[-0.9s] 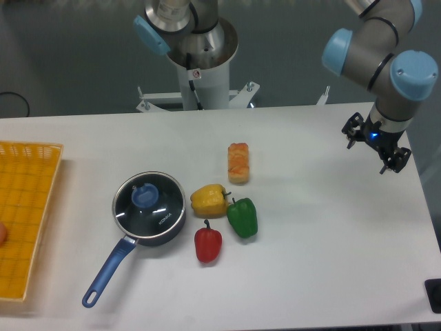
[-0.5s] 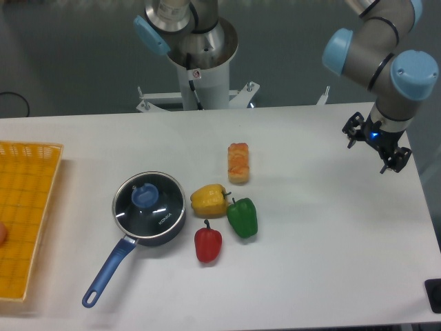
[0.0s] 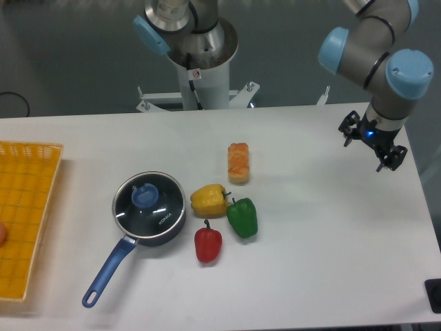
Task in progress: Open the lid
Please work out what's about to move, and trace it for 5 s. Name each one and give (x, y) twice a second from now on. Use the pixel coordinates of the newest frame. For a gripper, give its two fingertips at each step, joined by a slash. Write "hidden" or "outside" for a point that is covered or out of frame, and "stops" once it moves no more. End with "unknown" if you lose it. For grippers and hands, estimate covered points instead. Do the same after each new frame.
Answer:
gripper: (388, 170)/(356, 147) (378, 153)/(343, 133) (332, 161)/(297, 144) (285, 179)/(252, 162) (244, 174)/(214, 155) (211, 173)/(184, 152) (195, 167)/(170, 146) (190, 188)/(167, 166) (177, 199)/(157, 174) (165, 205)/(147, 179) (165, 209)/(147, 182)

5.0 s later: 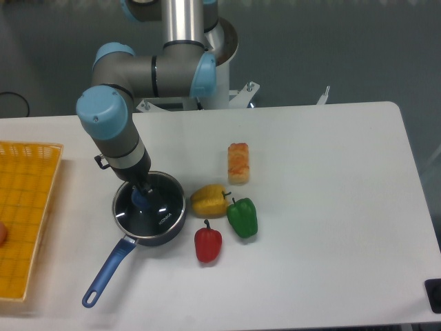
glass lid with blue knob: (149, 205) (149, 205) (149, 205) (149, 205) (149, 205) (149, 205) (150, 205) (149, 205) (148, 202) (164, 198) (184, 194)
gripper: (165, 209)/(147, 182) (166, 213)/(148, 186) (167, 216)/(149, 189) (167, 216)/(150, 190) (166, 216)/(151, 192) (165, 217)/(150, 193) (164, 215)/(151, 195) (164, 214)/(152, 195) (162, 211)/(150, 192) (166, 204)/(153, 185) (194, 203)/(180, 184)

